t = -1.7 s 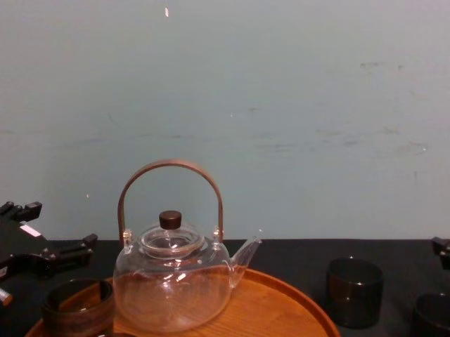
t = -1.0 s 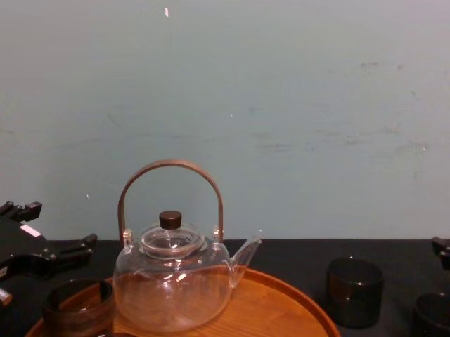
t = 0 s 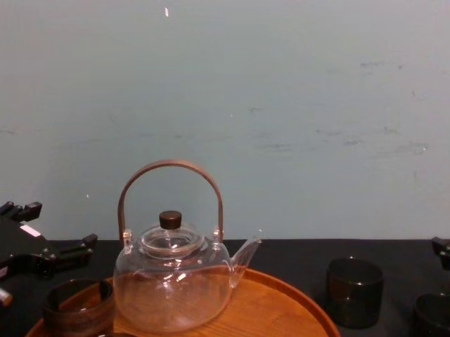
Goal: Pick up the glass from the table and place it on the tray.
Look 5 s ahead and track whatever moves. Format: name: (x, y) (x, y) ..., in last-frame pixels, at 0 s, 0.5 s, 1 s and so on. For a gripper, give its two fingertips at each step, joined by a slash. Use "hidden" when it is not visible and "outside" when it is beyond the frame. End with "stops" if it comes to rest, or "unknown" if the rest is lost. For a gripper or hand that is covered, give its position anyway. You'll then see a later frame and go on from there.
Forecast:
dark smoked glass cup: (438, 329) (438, 329) (438, 329) (438, 329) (438, 329) (438, 329) (438, 329) (434, 326) (432, 323) (431, 319) (429, 305)
right gripper: (437, 246)/(449, 214) outside outside outside outside outside (425, 336)/(449, 303) (410, 335)/(449, 300) (404, 334)/(449, 304) (403, 330)/(448, 305) (401, 316)/(444, 289)

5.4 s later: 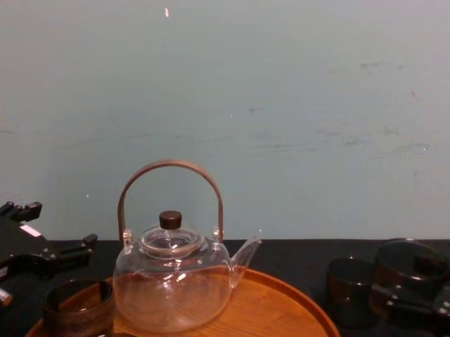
dark smoked glass cup: (408, 282) (342, 299) (283, 319) (238, 333) (217, 336) (211, 336) stops
right gripper: (376, 296)/(419, 264) (309, 315)/(349, 277) (253, 329)/(292, 295) (209, 336)/(248, 311) (190, 336)/(228, 322) (184, 336)/(222, 332) (181, 336)/(223, 336) (181, 336)/(231, 330) (190, 336)/(241, 311) (212, 325)/(264, 281) (254, 297)/(303, 245)

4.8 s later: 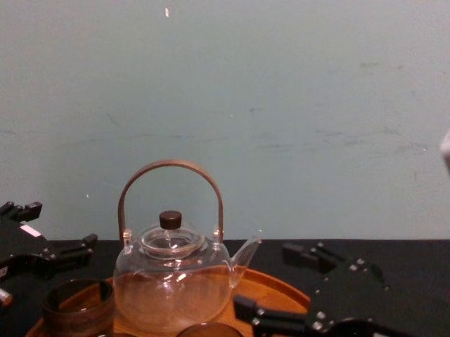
right gripper: (239, 307)/(288, 253) (277, 282)/(327, 232) (319, 288)/(369, 244) (372, 301)/(423, 264) (394, 307)/(444, 275) (380, 303)/(429, 275) (364, 298)/(411, 272) (353, 294)/(398, 269) (343, 292)/(386, 269) (336, 294)/(375, 271) (330, 293)/(368, 268)

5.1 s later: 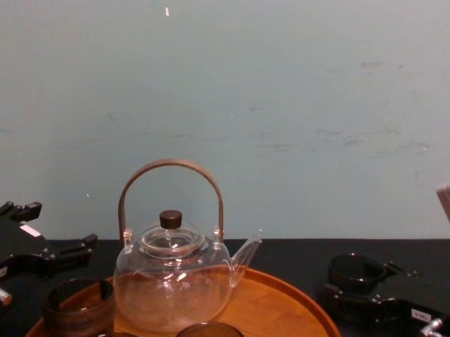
dark smoked glass cup: (356, 289) (356, 288) (358, 286) (357, 262) (333, 247) (305, 251) (290, 263) (284, 274) (283, 285) (278, 298) (278, 298)
right gripper: (328, 292)/(366, 267) (330, 291)/(366, 269) (331, 291)/(368, 269) (330, 267)/(368, 242) (304, 256)/(342, 224) (277, 263)/(315, 227) (262, 274)/(300, 237) (256, 286)/(294, 248) (255, 296)/(292, 259) (252, 310)/(288, 274) (252, 310)/(288, 274)

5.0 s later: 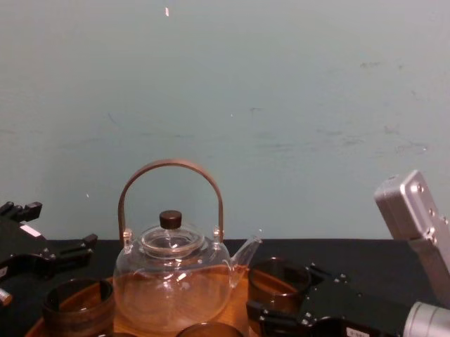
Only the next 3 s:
dark smoked glass cup: (278, 298) (276, 311) stops
right gripper: (252, 310)/(288, 274) (251, 310)/(290, 271) (253, 305)/(292, 266) (269, 283)/(310, 245) (313, 274)/(359, 237) (358, 264)/(408, 228) (393, 256)/(447, 221)

